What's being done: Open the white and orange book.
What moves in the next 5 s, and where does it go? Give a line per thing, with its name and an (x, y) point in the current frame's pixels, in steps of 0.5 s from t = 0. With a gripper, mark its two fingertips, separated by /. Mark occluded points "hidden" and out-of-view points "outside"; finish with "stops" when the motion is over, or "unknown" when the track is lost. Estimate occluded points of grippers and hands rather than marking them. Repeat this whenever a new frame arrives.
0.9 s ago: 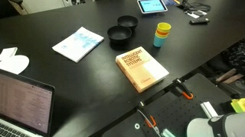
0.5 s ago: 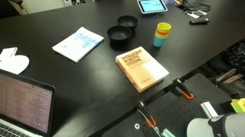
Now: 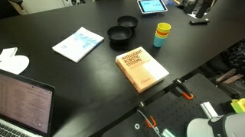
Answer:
gripper: (197, 19)/(187, 15) (170, 40)/(159, 38) (167, 50)/(157, 47) (161, 56)/(152, 54) (155, 60)/(146, 58) (154, 59)/(144, 58) (151, 58)/(143, 58) (150, 57)/(146, 57) (151, 53)/(148, 53) (150, 49)/(149, 50) (143, 51)/(142, 51)

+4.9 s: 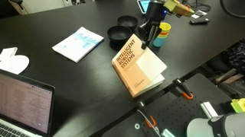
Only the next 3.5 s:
white and orange book: (139, 67) (135, 68) (129, 75) (123, 80) (125, 83) (124, 89) (123, 95) (123, 99)
gripper: (145, 49)/(144, 49) (138, 58)/(137, 59) (132, 69)/(130, 70) (127, 76)/(125, 78) (140, 85)/(135, 91) (157, 88)/(147, 100) (146, 65)/(134, 68) (149, 66)/(139, 68)

